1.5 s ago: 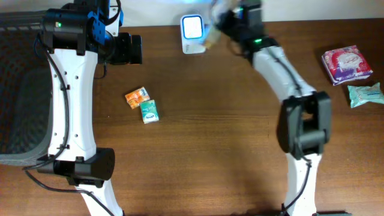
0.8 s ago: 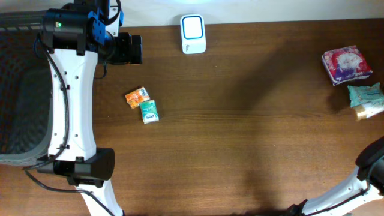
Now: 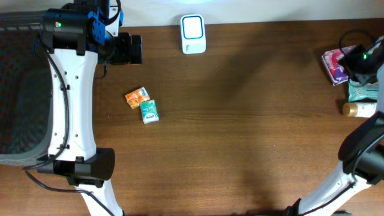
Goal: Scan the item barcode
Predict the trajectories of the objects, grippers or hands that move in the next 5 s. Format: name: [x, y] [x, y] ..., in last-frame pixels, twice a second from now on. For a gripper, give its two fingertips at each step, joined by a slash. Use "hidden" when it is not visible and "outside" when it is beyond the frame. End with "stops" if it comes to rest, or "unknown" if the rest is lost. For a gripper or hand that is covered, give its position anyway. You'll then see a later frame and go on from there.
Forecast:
small teal tissue pack: [149, 112] [148, 113] [148, 113] [156, 112] [170, 109] [170, 110] [189, 91] [201, 73] hidden hidden hidden
robot's right gripper: [336, 62]/[342, 69] [185, 77]/[203, 78] [144, 111]/[155, 110] [188, 105]/[188, 105] [173, 93]/[187, 91] [168, 107]/[177, 107] [187, 97]/[187, 97] [202, 69]/[202, 69] [223, 60]/[223, 61] [209, 67]/[209, 67] [209, 24]/[210, 24]

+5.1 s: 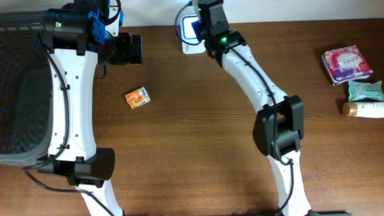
small teal tissue pack: hidden hidden hidden [358, 78] [346, 88] [340, 95] stops
small orange tissue pack: [137, 98] [137, 98] [137, 98] [137, 98] [137, 98] [137, 98] [137, 98] [143, 100] [158, 104] [172, 108] [189, 113]
robot's left gripper: [104, 59]/[139, 56] [104, 59]/[139, 56] [104, 59]/[139, 56] [104, 59]/[139, 56] [104, 59]/[139, 56] [104, 56]/[139, 53] [136, 66]/[166, 69] [130, 86]/[150, 94] [147, 105]/[155, 107] [196, 95]/[210, 99] [171, 109]/[183, 111]
robot's right gripper: [205, 13]/[205, 13] [207, 16]/[207, 16] [343, 34]/[343, 34] [351, 76]/[356, 77] [321, 61]/[343, 70] [291, 47]/[311, 58] stops

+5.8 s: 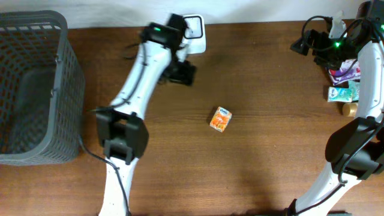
small orange tissue pack: [221, 119] [221, 119] [221, 119] [220, 119] [216, 118] [207, 113] [220, 117] [220, 117] [205, 79] [201, 59] [196, 46]
robot's left gripper: [165, 81]/[191, 85] [129, 79]/[157, 78] [126, 84]/[154, 83] stops
robot's right gripper: [291, 48]/[312, 59] [276, 55]/[292, 69] [215, 104]/[226, 105] [215, 117]/[223, 119] [203, 110]/[203, 110] [211, 116]/[211, 116] [224, 111]/[244, 114] [223, 118]/[223, 118] [209, 78]/[209, 78] [202, 66]/[202, 66] [201, 49]/[201, 49]

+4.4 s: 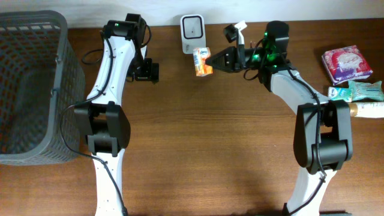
small orange tissue pack: [202, 62] [197, 49] [222, 56] [228, 59] [227, 75] [225, 83] [214, 58] hidden hidden hidden [354, 88]
robot's right gripper: [207, 63]/[207, 63] [201, 53]/[201, 53] [222, 18]/[222, 18] [237, 40]/[244, 40] [225, 78]/[227, 78] [226, 75]/[238, 67] [220, 82]/[220, 82] [200, 20]/[200, 20] [221, 18]/[221, 18] [363, 72]/[364, 73] [356, 67]/[382, 84]

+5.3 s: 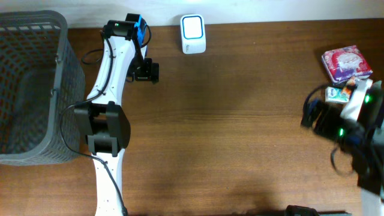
robot's left gripper: [126, 84]/[154, 83] [126, 84]/[154, 83] [126, 84]/[154, 83] [126, 84]/[154, 83] [126, 84]/[154, 83] [126, 84]/[154, 83] [126, 84]/[154, 83] [126, 84]/[154, 83] [126, 84]/[154, 83] [152, 54]/[184, 62] [148, 91]/[179, 104]
robot's right gripper: [306, 106]/[339, 119] [295, 132]/[327, 145] [279, 134]/[313, 133] [265, 132]/[295, 127] [266, 130]/[296, 125] [271, 130]/[302, 129] stops

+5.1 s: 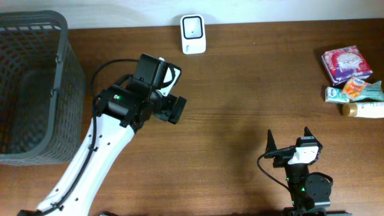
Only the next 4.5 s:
robot's left gripper: [148, 93]/[178, 106] [141, 111]/[172, 124] [119, 128]/[151, 136] [99, 136]/[131, 136] [90, 139]/[122, 134] [95, 139]/[126, 136] stops

